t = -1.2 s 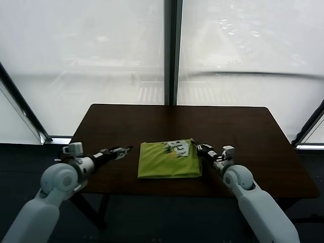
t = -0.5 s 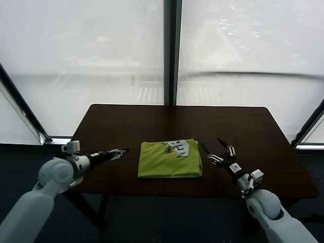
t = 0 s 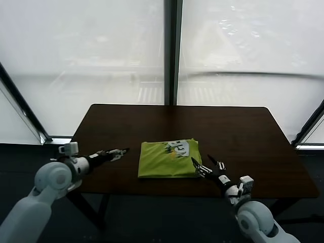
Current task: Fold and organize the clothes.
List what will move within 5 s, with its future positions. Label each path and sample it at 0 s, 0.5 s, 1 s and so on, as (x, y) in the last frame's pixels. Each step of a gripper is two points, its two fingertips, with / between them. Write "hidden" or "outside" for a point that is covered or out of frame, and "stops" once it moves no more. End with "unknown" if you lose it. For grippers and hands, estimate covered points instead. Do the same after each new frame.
green folded T-shirt: (170, 159) (170, 159) (170, 159) (171, 159) (201, 153) (225, 151) stops
robot's left gripper: (116, 149)/(130, 147) (114, 150)/(128, 149) (110, 152)/(125, 150) (109, 153)/(123, 151) (110, 153)/(124, 151) (110, 154)/(125, 152) (112, 155)/(126, 152) (113, 156)/(128, 154) (114, 160)/(129, 158) (113, 161)/(127, 158) (112, 160)/(127, 157)
robot's right gripper: (209, 152)/(192, 154) (205, 161)/(191, 158) (200, 157)/(187, 154) (194, 155)/(192, 155) (224, 152)/(222, 152) (248, 147)/(246, 147) (260, 136)/(242, 139) (243, 126)/(222, 129) (219, 137)/(200, 138) (206, 135)/(189, 138) (207, 139)/(190, 143)

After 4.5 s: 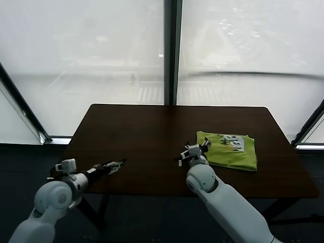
green folded T-shirt: (225, 151) (225, 151) (224, 151) (217, 149) (207, 147) (198, 144) (202, 145) stops
robot's left gripper: (113, 161)/(127, 158) (112, 160)/(127, 157) (110, 161)/(125, 158) (109, 160)/(124, 158) (101, 160)/(116, 158) (102, 157)/(118, 154) (99, 158)/(114, 154) (100, 160)/(115, 156) (96, 151)/(115, 153) (87, 161)/(109, 166) (77, 186)/(100, 190)
robot's right gripper: (206, 135)/(189, 138) (207, 139)/(190, 143) (202, 141)/(196, 142) (177, 138)/(175, 139) (141, 117)/(139, 117) (212, 127)/(210, 128) (234, 135)/(221, 138) (248, 133)/(230, 137) (259, 130)/(239, 134) (278, 169)/(254, 171) (278, 201)/(253, 201)

